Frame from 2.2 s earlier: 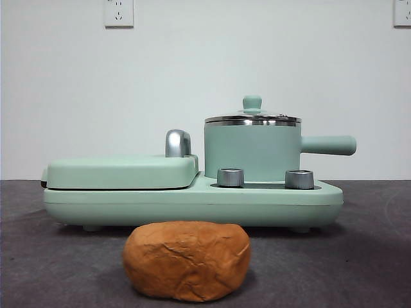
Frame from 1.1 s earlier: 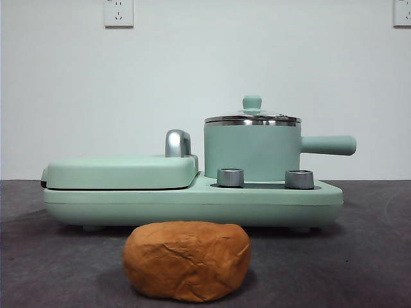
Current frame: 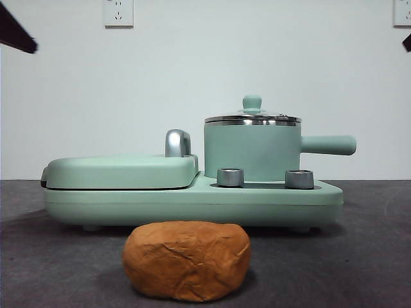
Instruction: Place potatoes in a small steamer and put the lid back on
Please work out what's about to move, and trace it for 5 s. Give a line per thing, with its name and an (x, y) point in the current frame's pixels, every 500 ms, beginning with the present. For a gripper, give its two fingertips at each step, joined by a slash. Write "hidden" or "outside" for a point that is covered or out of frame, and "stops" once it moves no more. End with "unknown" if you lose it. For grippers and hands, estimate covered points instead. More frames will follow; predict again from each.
glass lid with green knob: (253, 114) (253, 114) (253, 114) (253, 114) (253, 114) (253, 114) (253, 114) (253, 114) (246, 86) (229, 55) (179, 43)
left gripper: (33, 51)/(37, 46) (85, 45)/(94, 38) (115, 42)/(134, 30) (161, 61)/(185, 53) (207, 74)/(232, 67) (236, 86)/(261, 81) (243, 102)/(269, 97) (245, 105)/(263, 102) (238, 74)/(255, 72) (221, 40)/(239, 37) (174, 22)/(191, 19)
right gripper: (404, 45)/(409, 50) (378, 72)/(390, 78) (365, 60)/(382, 71) (364, 58)/(382, 71) (362, 57)/(380, 70) (359, 55)/(377, 70) (358, 55)/(375, 69) (358, 55)/(375, 69) (358, 55)/(375, 69) (356, 56)/(373, 71) (342, 77)/(355, 89)

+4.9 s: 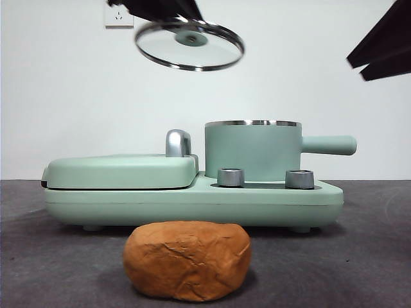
orange-brown potato: (187, 261) (187, 261) (187, 261) (187, 261) (195, 263) (217, 227) (222, 91) (245, 58) (254, 76) hidden hidden
glass lid with green knob: (190, 43) (134, 41) (114, 30) (114, 30) (114, 30) (114, 30) (114, 29) (115, 28) (112, 28) (103, 30) (103, 30)
left gripper: (185, 22)/(202, 21) (133, 18)/(149, 15) (114, 4)/(130, 2) (114, 4)/(130, 2) (114, 4)/(130, 2) (114, 4)/(130, 2) (114, 3)/(131, 2) (115, 2)/(132, 0) (112, 2)/(129, 1) (103, 4)/(119, 3) (103, 5)/(119, 3)
right gripper: (349, 64)/(363, 77) (311, 130)/(324, 138) (243, 193)/(263, 187) (206, 254)/(232, 235) (179, 250)/(214, 235) (201, 212)/(233, 196) (204, 75)/(237, 65) (230, 45)/(260, 39) (240, 85)/(266, 80) (241, 129)/(263, 125) (242, 129)/(265, 127)

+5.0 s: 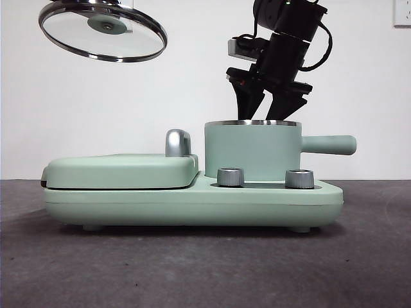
glass lid with green knob: (103, 30) (101, 32) (122, 37) (164, 57) (211, 82) (239, 88) (249, 108) (252, 112) stops
left gripper: (103, 4)/(119, 3) (100, 7)/(117, 5) (119, 13)/(136, 11) (159, 37)/(176, 34) (204, 67)/(222, 64) (231, 77)/(249, 73) (240, 99)/(258, 96) (245, 104)/(261, 101) (245, 105)/(262, 102) (244, 107)/(261, 104) (238, 88)/(257, 85)
right gripper: (241, 130)/(265, 127) (246, 110)/(273, 114) (313, 72)/(341, 80) outside outside outside outside outside outside outside outside

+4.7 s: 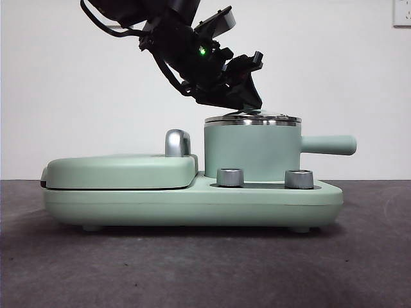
left gripper: (243, 108)/(261, 105) (235, 75)/(255, 72) (188, 44)/(209, 35) outside (62, 26)/(87, 5) (26, 14)/(36, 13) outside outside outside outside outside

